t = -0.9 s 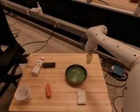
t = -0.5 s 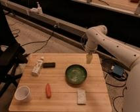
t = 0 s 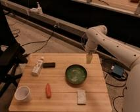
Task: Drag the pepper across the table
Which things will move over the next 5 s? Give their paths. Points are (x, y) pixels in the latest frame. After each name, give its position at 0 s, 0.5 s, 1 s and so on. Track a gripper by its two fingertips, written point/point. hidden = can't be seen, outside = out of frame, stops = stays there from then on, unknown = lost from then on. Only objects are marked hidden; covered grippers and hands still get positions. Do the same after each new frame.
robot's right gripper: (88, 64)/(87, 52) (88, 64)/(87, 52) (88, 64)/(87, 52) (86, 63)/(83, 51) (77, 70)/(69, 58) (70, 81)/(58, 71) (68, 81)/(56, 72) (61, 87)/(48, 78) (54, 92)/(41, 85) (55, 92)/(41, 85) (54, 96)/(41, 89)

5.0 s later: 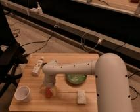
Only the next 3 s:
red pepper: (48, 91) (50, 91) (51, 91) (55, 92) (61, 94) (68, 95) (73, 96)
white rectangular sponge: (81, 97) (81, 97) (81, 97) (81, 97) (82, 97) (83, 99) (83, 99)
robot's right gripper: (54, 96)/(41, 89) (51, 96)/(44, 92) (50, 93)/(50, 93) (55, 94)/(54, 93) (62, 96)/(61, 95) (70, 97)/(69, 96) (77, 98)/(76, 98)

